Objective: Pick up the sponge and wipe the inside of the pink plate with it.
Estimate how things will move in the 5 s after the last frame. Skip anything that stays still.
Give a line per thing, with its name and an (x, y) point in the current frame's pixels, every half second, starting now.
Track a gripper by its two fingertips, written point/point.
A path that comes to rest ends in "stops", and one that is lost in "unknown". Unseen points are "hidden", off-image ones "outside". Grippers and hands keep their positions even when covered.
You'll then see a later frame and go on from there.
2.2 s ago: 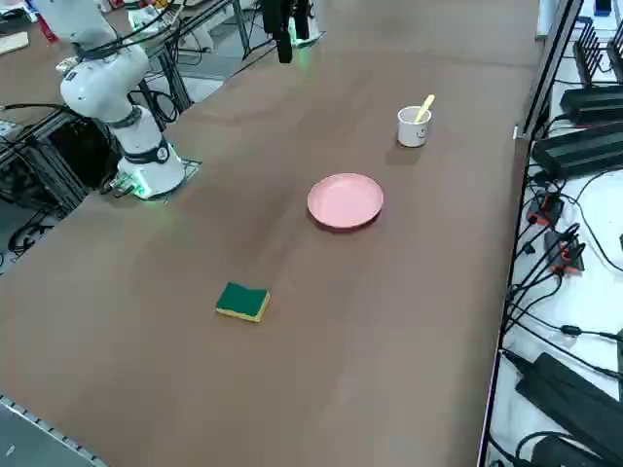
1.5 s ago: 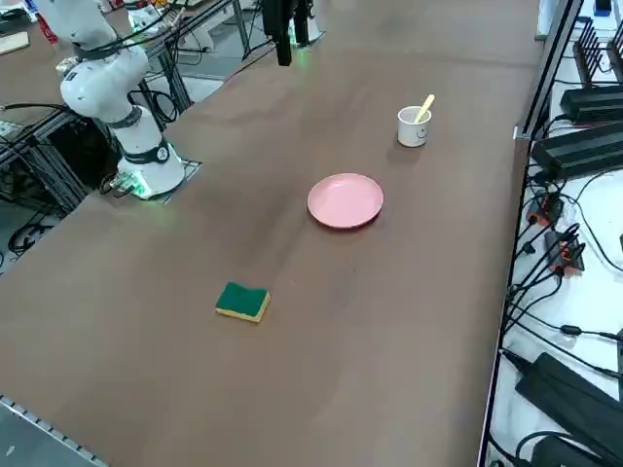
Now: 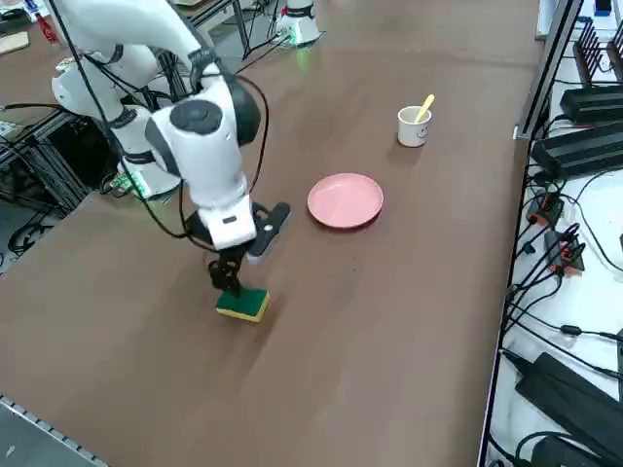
green and yellow sponge: (242, 303) (242, 303) (242, 303) (240, 305) (245, 299) (257, 285) (312, 222) (344, 194) (351, 200) (354, 200) (346, 198)
gripper: (236, 294)/(257, 262) (233, 311)/(254, 280) (233, 316)/(253, 285) (229, 322)/(248, 292) (236, 316)/(245, 302) (256, 294)/(263, 281) (316, 224)/(323, 214) (345, 192)/(352, 182) (350, 209)/(357, 200) (351, 207)/(358, 199) (343, 204)/(350, 196)

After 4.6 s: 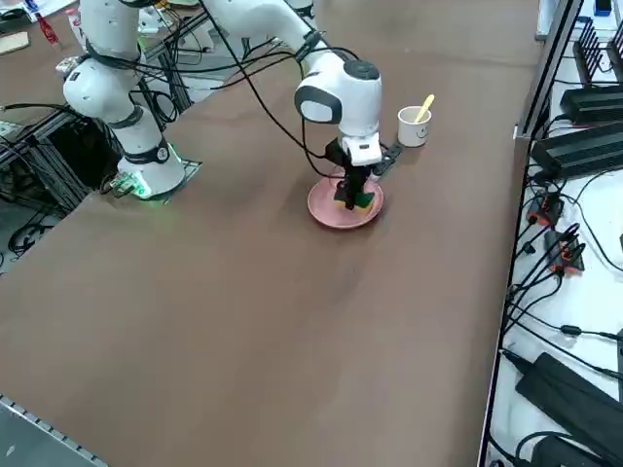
green and yellow sponge: (354, 199) (343, 198) (331, 197) (331, 206) (337, 207) (349, 199) (361, 191) (349, 189) (340, 192) (335, 198) (330, 204)
gripper: (350, 207)/(358, 198) (338, 203)/(346, 195) (327, 204)/(335, 196) (323, 220)/(331, 211) (334, 223)/(341, 214) (353, 212)/(361, 204) (358, 198)/(366, 190) (347, 196)/(354, 189) (333, 197)/(341, 190) (328, 204)/(335, 196) (324, 212)/(332, 204)

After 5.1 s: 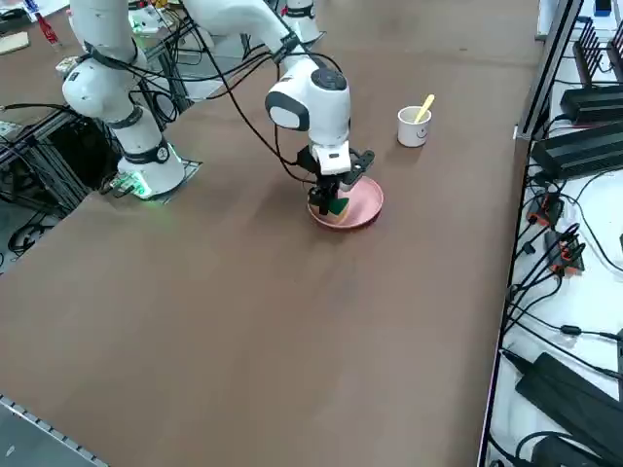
green and yellow sponge: (329, 205) (337, 207) (345, 209) (355, 200) (355, 193) (348, 193) (338, 197) (338, 203) (345, 206) (357, 204) (357, 194)
gripper: (325, 212)/(332, 204) (331, 216)/(339, 207) (341, 217)/(348, 208) (352, 207)/(360, 199) (353, 198)/(361, 191) (342, 196)/(350, 189) (333, 203)/(342, 196) (329, 209)/(339, 203) (342, 214)/(352, 207) (352, 210)/(361, 203) (355, 200)/(364, 193)

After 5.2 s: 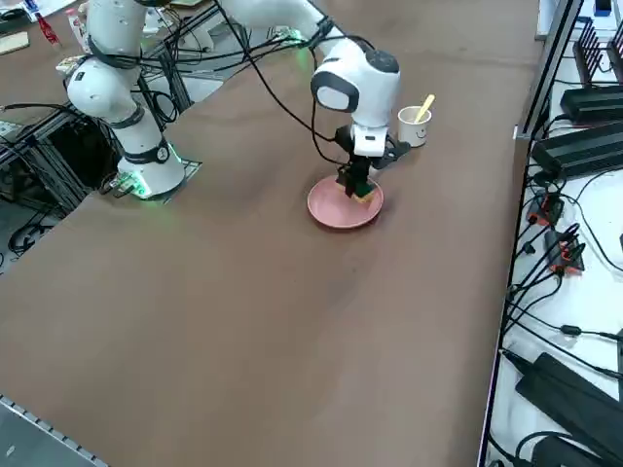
green and yellow sponge: (356, 189) (342, 193) (325, 204) (300, 237) (282, 267) (275, 284) (273, 289) stops
gripper: (349, 193)/(359, 187) (334, 190)/(344, 184) (318, 212)/(328, 204) (293, 246)/(303, 235) (276, 277)/(285, 265) (269, 296)/(278, 281) (266, 304)/(283, 275) (278, 300)/(294, 270) (327, 262)/(339, 232) (360, 197)/(369, 165) (347, 131)/(357, 99)

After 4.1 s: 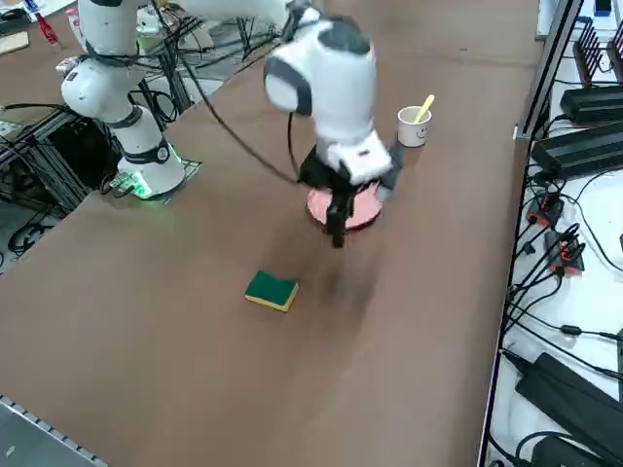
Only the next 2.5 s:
gripper: (337, 247)/(348, 216) (362, 179)/(371, 147) (338, 121)/(349, 89) (309, 75)/(325, 47) (288, 36)/(311, 14) (254, 30)/(282, 11)

